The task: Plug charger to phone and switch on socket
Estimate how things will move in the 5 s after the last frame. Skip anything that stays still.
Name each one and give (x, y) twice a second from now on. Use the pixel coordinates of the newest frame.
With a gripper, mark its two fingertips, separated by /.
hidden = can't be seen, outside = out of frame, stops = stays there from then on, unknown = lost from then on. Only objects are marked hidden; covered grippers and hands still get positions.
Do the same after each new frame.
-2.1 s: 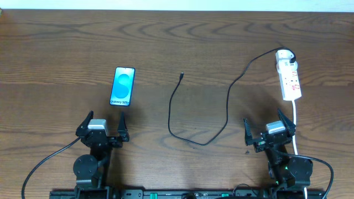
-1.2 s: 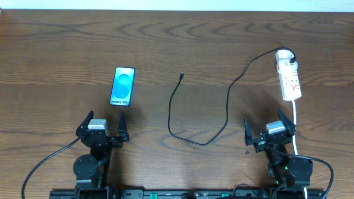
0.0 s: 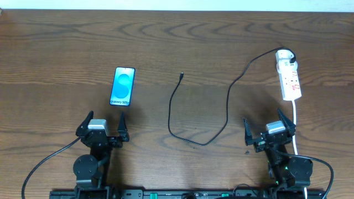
robot's left gripper: (93, 113)/(122, 114) (93, 113)/(122, 114) (90, 102)/(121, 104) (90, 82)/(121, 84) (88, 60)/(119, 61) (100, 48)/(128, 50) (100, 62)/(125, 62) (111, 79)/(134, 79) (111, 82)/(133, 82) (112, 83)/(134, 83) (114, 85)/(133, 85)
robot's right gripper: (245, 119)/(276, 110) (246, 118)/(276, 109) (245, 116)/(276, 106) (249, 99)/(281, 87) (248, 78)/(278, 70) (241, 78)/(267, 67) (242, 78)/(267, 67) (241, 79)/(265, 69) stops

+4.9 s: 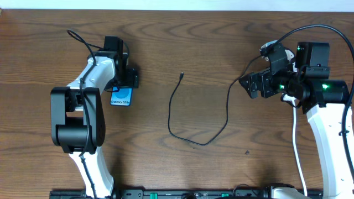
blue-screen smartphone: (123, 86) (123, 87) (123, 86) (122, 87) (123, 90) (123, 93) (123, 93) (123, 94) (122, 91) (126, 85) (130, 81)
robot's left gripper: (113, 85)/(134, 85) (114, 85)/(133, 85) (113, 82)/(132, 81) (112, 83)/(131, 82) (114, 91)/(132, 89) (113, 93)/(133, 91) (113, 96)/(133, 93) (115, 96)/(132, 94) (114, 93)/(132, 91) (114, 85)/(132, 81) (123, 81)/(140, 73)

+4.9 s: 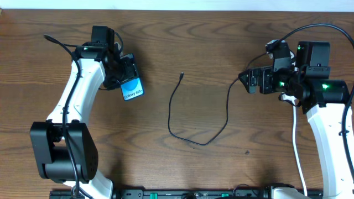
blue-screen smartphone: (129, 81) (133, 80) (140, 78) (150, 77) (157, 75) (161, 73) (157, 71) (148, 70) stops
robot's left gripper: (121, 81)/(139, 74) (127, 81)/(143, 72) (135, 80)/(149, 68) (148, 82)/(157, 65) (157, 82)/(162, 62) (160, 81)/(164, 60) (154, 79)/(159, 58) (148, 78)/(152, 58) stops
robot's right gripper: (240, 75)/(265, 72) (240, 73)/(265, 73) (240, 72)/(265, 73) (240, 73)/(265, 73) (240, 73)/(265, 73) (240, 73)/(265, 73) (235, 72)/(259, 73) (188, 65)/(207, 65) (153, 75)/(171, 73) (149, 72)/(160, 70) (149, 73)/(157, 71)

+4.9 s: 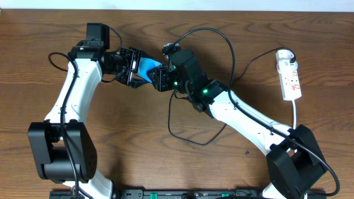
blue-screen smartphone: (148, 70) (149, 70) (150, 69) (176, 40) (170, 33) (157, 35) (155, 34) (151, 30) (133, 38) (114, 48) (115, 49)
robot's left gripper: (147, 78)/(152, 58) (147, 78)/(152, 58) (147, 76)/(152, 58) (152, 58)/(159, 45) (155, 40)/(159, 27) (156, 35)/(158, 27) (156, 30)/(156, 29) (153, 24)/(153, 23) (136, 36)/(136, 36) (114, 43)/(114, 42) (115, 45)/(115, 44)
robot's right gripper: (148, 73)/(158, 71) (152, 72)/(154, 72) (159, 69)/(159, 69) (184, 42)/(184, 42) (175, 37)/(175, 37) (163, 40)/(163, 40) (163, 40)/(163, 40) (157, 37)/(159, 49) (183, 40)/(193, 52) (189, 60)/(204, 66) (173, 68)/(183, 71)

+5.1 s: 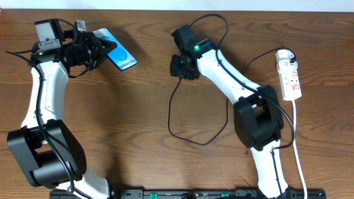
blue-screen smartphone: (115, 49) (115, 49) (115, 49) (115, 49) (116, 48) (117, 46) (119, 45) (121, 43) (122, 42) stops
robot's left gripper: (115, 45)/(115, 44) (115, 45)/(115, 44) (115, 45)/(115, 44) (115, 45)/(115, 44) (115, 46)/(115, 45) (117, 45)/(117, 44) (122, 40)/(123, 40) (125, 37)/(125, 36) (125, 37)/(125, 37) (129, 37)/(129, 37) (129, 36)/(129, 36)
robot's right gripper: (174, 72)/(182, 74) (176, 76)/(183, 78) (176, 78)/(183, 79) (176, 81)/(181, 82) (180, 80)/(180, 80) (179, 76)/(179, 76) (183, 65)/(183, 65) (185, 75)/(185, 75) (154, 82)/(154, 82) (148, 79)/(148, 79) (146, 80)/(146, 80)

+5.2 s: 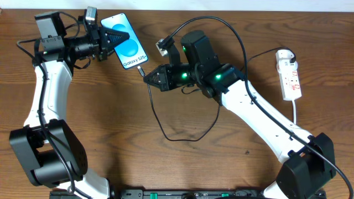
blue-screen smartphone: (124, 41) (124, 39) (123, 35) (123, 32) (122, 31) (124, 31) stops
black charging cable: (220, 101) (217, 99) (216, 98) (214, 97) (213, 97) (213, 97) (213, 97) (213, 97) (214, 97) (216, 99) (218, 101)
robot's left gripper: (129, 36)/(129, 35) (128, 34)/(128, 33) (127, 26)/(127, 25) (127, 26)/(127, 25) (127, 26)/(127, 25) (130, 26)/(130, 26) (131, 26)/(131, 26) (133, 27)/(133, 26) (133, 27)/(133, 26) (133, 28)/(133, 27) (129, 27)/(129, 27)
robot's right gripper: (145, 80)/(145, 80) (143, 76)/(143, 76) (142, 75)/(142, 75) (143, 72)/(143, 72) (145, 71)/(145, 71) (145, 72)/(145, 72) (144, 70)/(144, 70) (144, 69)/(144, 69) (146, 66)/(146, 66) (147, 61)/(147, 61) (154, 72)/(155, 72)

